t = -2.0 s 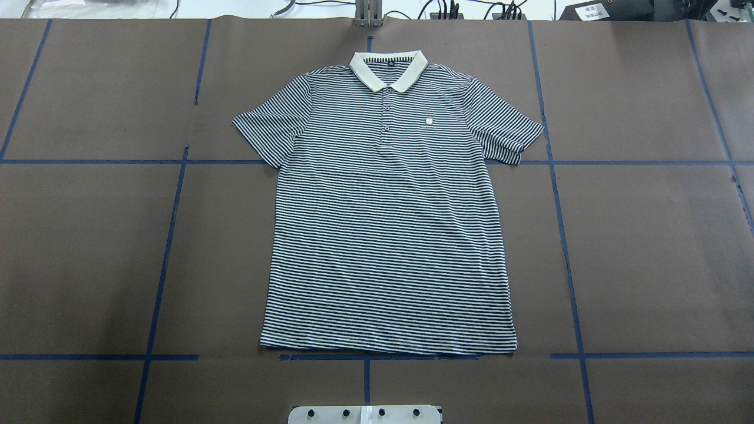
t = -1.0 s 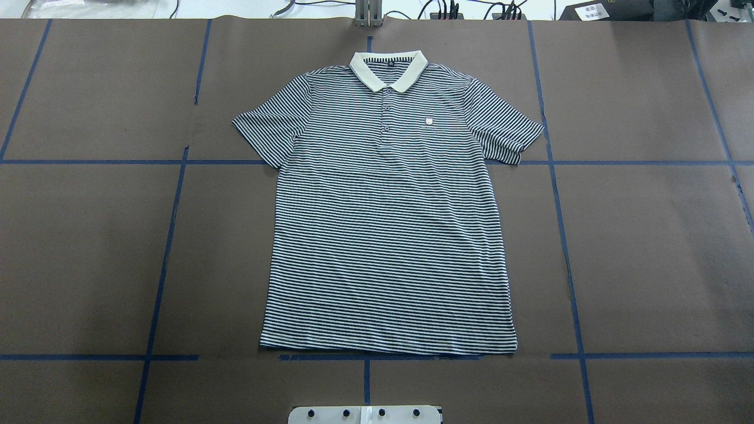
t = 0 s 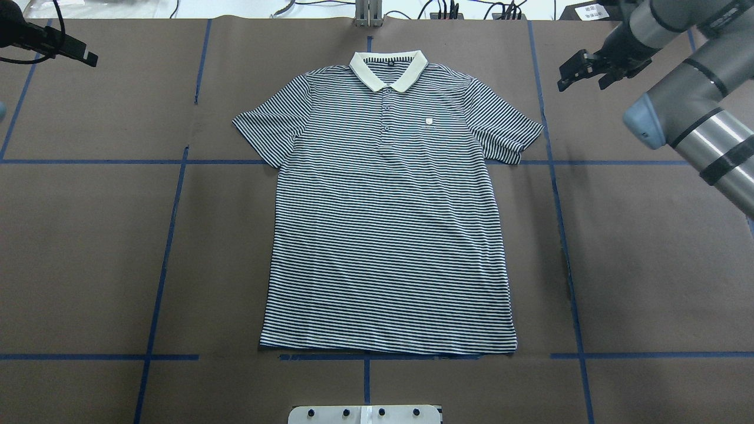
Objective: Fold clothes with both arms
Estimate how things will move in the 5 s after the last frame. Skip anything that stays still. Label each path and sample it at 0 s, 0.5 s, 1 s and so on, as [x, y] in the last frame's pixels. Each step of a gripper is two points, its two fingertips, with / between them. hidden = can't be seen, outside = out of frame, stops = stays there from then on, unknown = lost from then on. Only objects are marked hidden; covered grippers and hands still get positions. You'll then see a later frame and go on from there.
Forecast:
robot's left gripper: [58, 53]/[95, 61] [87, 48]/[126, 55] [91, 46]/[131, 51] [92, 46]/[131, 52] [92, 45]/[132, 51] [94, 45]/[133, 50] [94, 44]/[134, 50] [92, 45]/[131, 51] [95, 44]/[134, 49] [107, 46]/[147, 48] [190, 88]/[229, 78]
robot's right gripper: [558, 89]/[596, 87] [516, 113]/[553, 113] [519, 124]/[555, 122] [523, 127]/[555, 126] [529, 130]/[547, 129] [536, 122]/[536, 122] [510, 112]/[511, 112] [456, 93]/[457, 93] [433, 91]/[438, 91] [413, 91]/[446, 88] [422, 98]/[464, 100]

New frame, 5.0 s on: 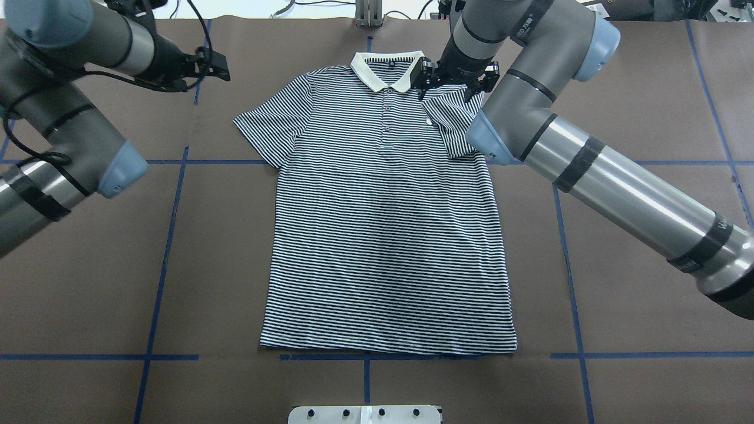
robot's left gripper: [186, 85]/[226, 76] [220, 120]/[258, 109] [220, 116]/[257, 107] [224, 121]/[260, 114] [231, 122]/[261, 117] [253, 116]/[254, 116] [290, 103]/[291, 103] [334, 106]/[335, 106] [340, 102]/[346, 100] [335, 106]/[371, 95] [283, 141]/[327, 134]
robot's right gripper: [420, 97]/[462, 99] [443, 107]/[486, 112] [442, 108]/[486, 114] [443, 107]/[487, 113] [444, 106]/[488, 112] [445, 106]/[489, 112] [448, 106]/[491, 112] [449, 106]/[492, 112] [448, 107]/[492, 114] [451, 113]/[494, 120] [462, 189]/[507, 196]

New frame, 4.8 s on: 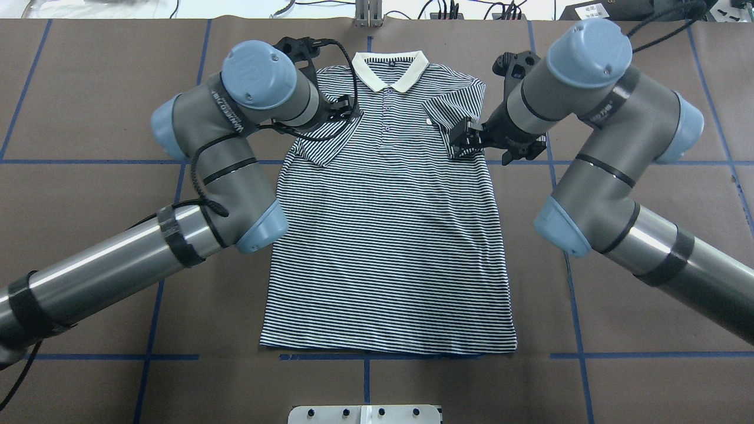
robot's left gripper: [305, 128]/[347, 120] [252, 159]/[299, 152] [249, 162]/[298, 156] [254, 163]/[302, 156] [255, 162]/[304, 156] [254, 162]/[303, 156] [253, 164]/[302, 158] [253, 213]/[300, 201] [254, 321]/[299, 302] [249, 348]/[294, 328] [248, 349]/[293, 329]
robot's right gripper: [457, 155]/[501, 162] [473, 260]/[518, 268] [484, 311]/[529, 320] [485, 324]/[530, 332] [484, 329]/[529, 337] [491, 336]/[517, 340] [503, 340]/[505, 340] [505, 327]/[506, 327] [508, 312]/[509, 312] [508, 306]/[509, 306] [509, 302]/[510, 302]

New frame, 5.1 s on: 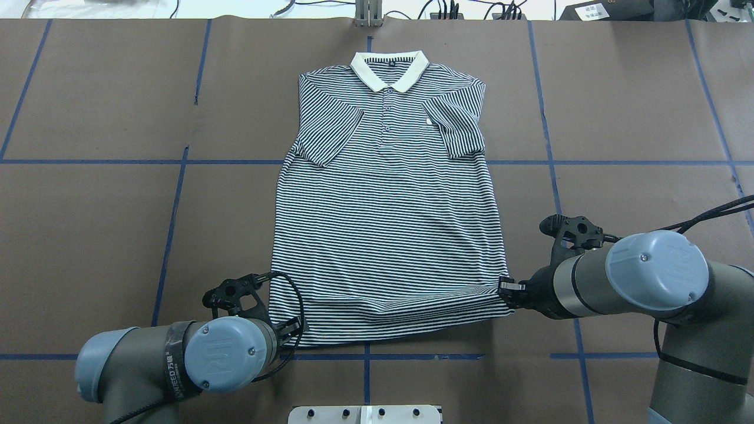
striped polo shirt: [388, 204] [388, 204] [388, 204] [388, 204] [388, 204] [388, 204] [389, 203] [390, 221] [383, 260] [376, 271] [379, 232]
robot's left gripper: [248, 349]/[293, 329] [250, 350]/[293, 331] [252, 349]/[293, 331] [253, 348]/[294, 330] [256, 346]/[291, 331] [273, 339]/[278, 337] [281, 333]/[282, 333] [271, 340]/[272, 339] [248, 409]/[249, 408] outside [253, 319]/[254, 319]
robot's right gripper: [509, 301]/[511, 302] [510, 300]/[511, 301] [510, 301]/[511, 301] [510, 300]/[512, 301] [511, 300]/[512, 301] [511, 300]/[512, 300] [511, 299]/[513, 300] [513, 322]/[514, 323] [508, 401]/[510, 402] [504, 382]/[506, 382] [502, 272]/[503, 272]

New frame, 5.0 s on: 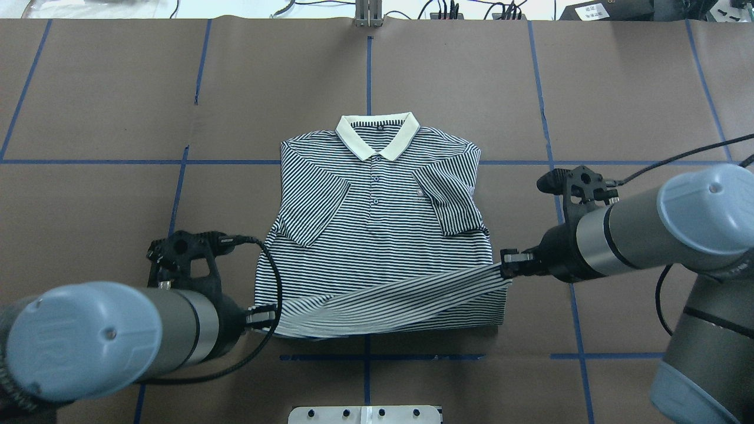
striped polo shirt: [379, 233] [378, 212] [378, 206] [377, 200] stops
robot's left gripper: [253, 325]/[254, 325] [260, 230]/[261, 230] [245, 179]/[245, 179] [252, 167]/[253, 167] [271, 150]/[272, 150] [264, 135]/[265, 135] [263, 131]/[264, 131] [269, 130]/[270, 129] [254, 133]/[286, 124] [248, 134]/[289, 122] [253, 135]/[294, 123]
robot's right gripper: [502, 277]/[504, 277] [492, 189]/[493, 189] [484, 141]/[485, 141] [479, 122]/[480, 123] [475, 121]/[476, 121] [475, 123]/[476, 123] [473, 122]/[474, 122] [471, 121]/[472, 121] [464, 121]/[482, 123] [457, 120]/[495, 124] [452, 132]/[491, 140]

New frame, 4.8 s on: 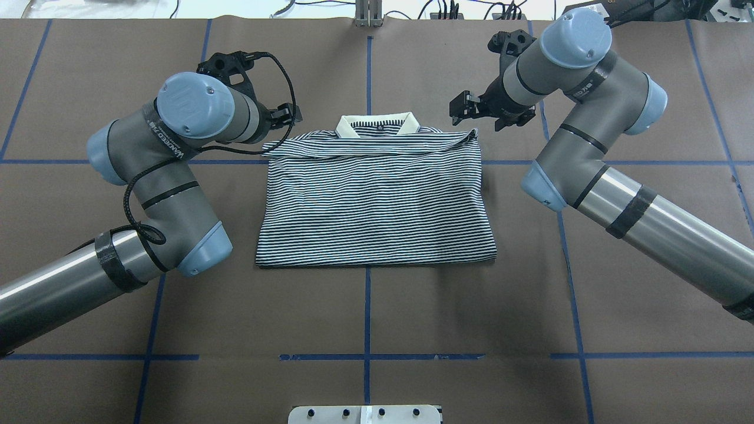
striped polo shirt: [376, 196] [376, 196] [376, 196] [376, 196] [376, 196] [376, 196] [386, 205] [425, 257] [459, 304] stops
robot's left gripper: [250, 134]/[291, 122] [257, 136]/[299, 123] [258, 137]/[300, 123] [260, 138]/[302, 123] [261, 139]/[303, 124] [262, 138]/[304, 123] [263, 137]/[305, 122] [265, 139]/[307, 124] [265, 147]/[307, 132] [275, 176]/[318, 160] [302, 289]/[343, 264]
robot's right gripper: [455, 122]/[493, 128] [462, 172]/[501, 184] [458, 218]/[499, 230] [459, 238]/[500, 248] [461, 241]/[501, 250] [475, 247]/[488, 250] [497, 261]/[497, 261] [529, 342]/[530, 342] outside [517, 389]/[559, 403] [500, 298]/[549, 318]

